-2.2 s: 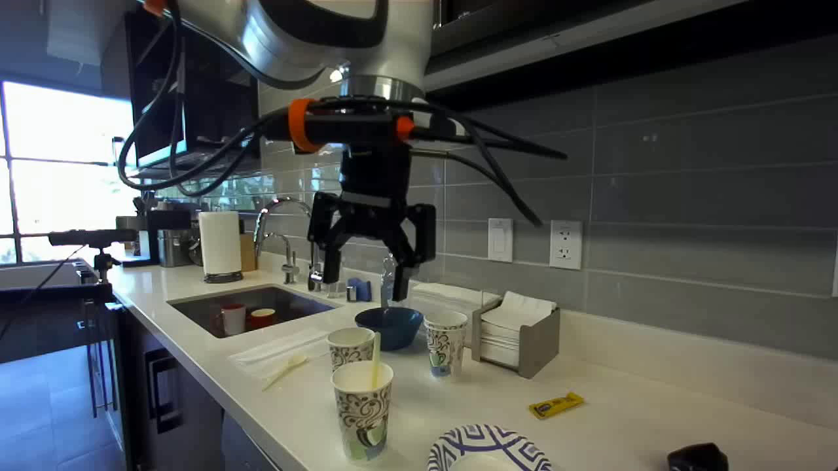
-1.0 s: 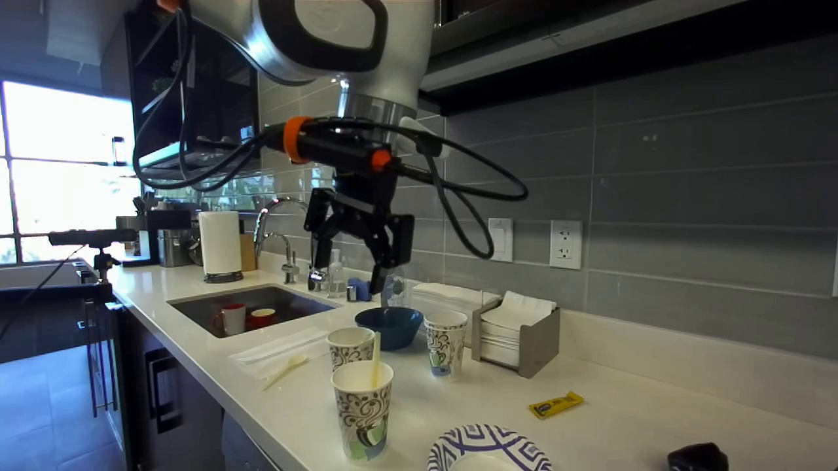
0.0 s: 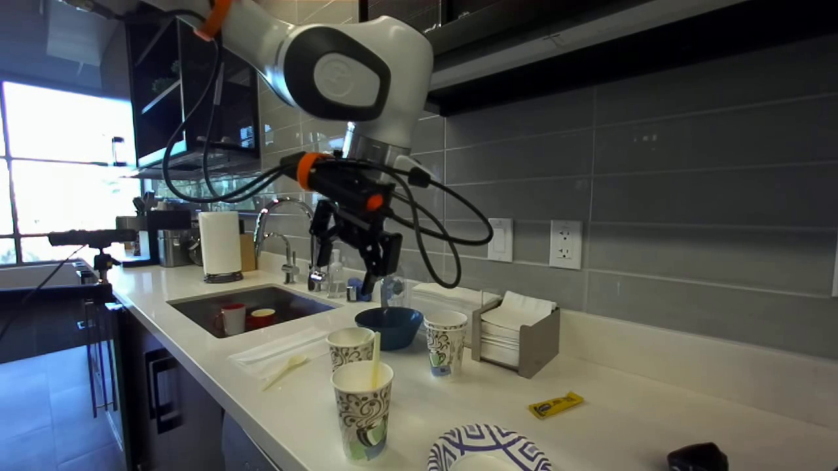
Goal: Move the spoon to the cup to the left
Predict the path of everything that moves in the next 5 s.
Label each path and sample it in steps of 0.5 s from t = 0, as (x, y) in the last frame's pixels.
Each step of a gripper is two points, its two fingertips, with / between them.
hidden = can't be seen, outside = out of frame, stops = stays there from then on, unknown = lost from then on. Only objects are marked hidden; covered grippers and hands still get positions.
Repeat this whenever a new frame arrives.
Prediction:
cream plastic spoon: (355, 365) (355, 365) (355, 365) (355, 365) (355, 365) (355, 365) (354, 357) (348, 319) (348, 278) (347, 275) (340, 304)
gripper: (365, 294)/(325, 268) (374, 303)/(335, 281) (380, 328)/(343, 304) (380, 343)/(346, 319) (372, 346)/(355, 333) (366, 340)/(364, 339) (366, 327)/(364, 326) (350, 281)/(349, 280) (342, 229)/(340, 228) (340, 226)/(339, 226) (341, 247)/(340, 247)

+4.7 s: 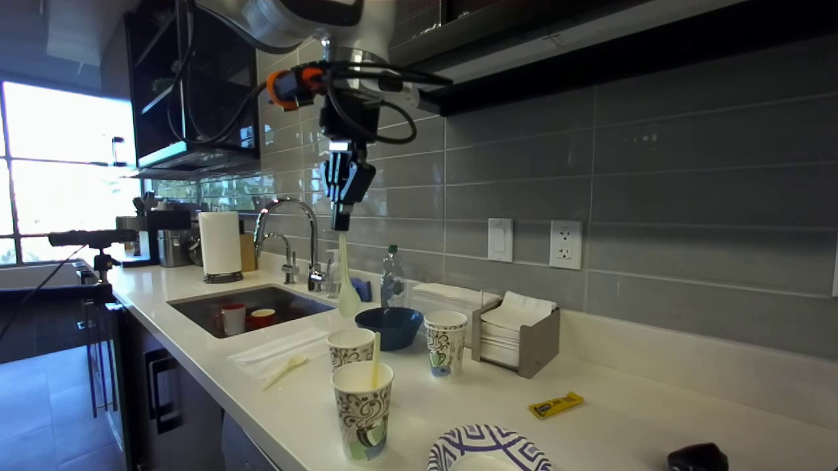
cream plastic spoon: (347, 279) (339, 315) (356, 329) (365, 345) (363, 364) (361, 381) hidden hidden hidden hidden hidden
gripper: (342, 230)/(341, 230) (337, 260)/(336, 260) (345, 282)/(344, 281) (363, 287)/(362, 286) (362, 313)/(361, 312) (362, 330)/(358, 326) (371, 335)/(353, 312) (374, 317)/(356, 284) (377, 323)/(361, 290) (383, 336)/(376, 309) (378, 357)/(382, 333)

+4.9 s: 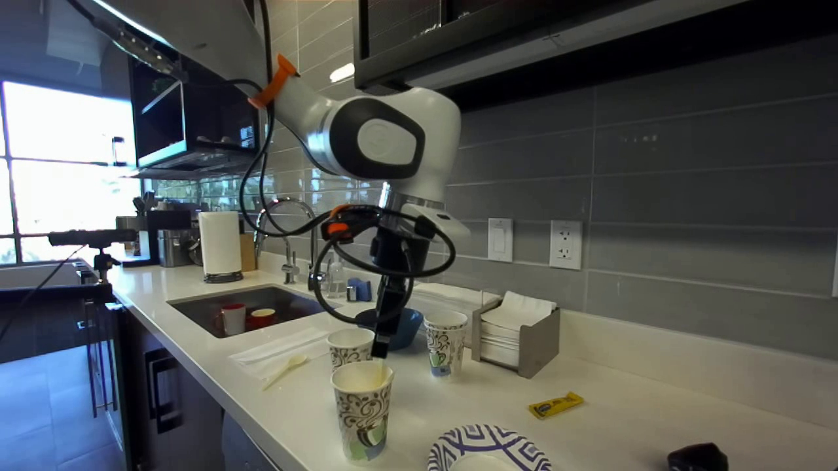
cream plastic fork: (373, 398) (373, 399) (373, 399) (374, 398) (389, 371) (396, 320) (397, 282) (385, 278) (373, 289) (363, 306) (357, 340)
patterned paper cup: (363, 411) (363, 411) (363, 411) (363, 411) (381, 401) stops
gripper: (378, 355)/(381, 330) (380, 359)/(386, 342) (383, 355)/(384, 352) (386, 354)/(386, 352) (393, 325)/(394, 324) (389, 270)/(390, 269) (387, 233)/(387, 233) (377, 234)/(376, 234) (369, 255)/(369, 254) (364, 274)/(364, 273) (362, 285)/(358, 281)

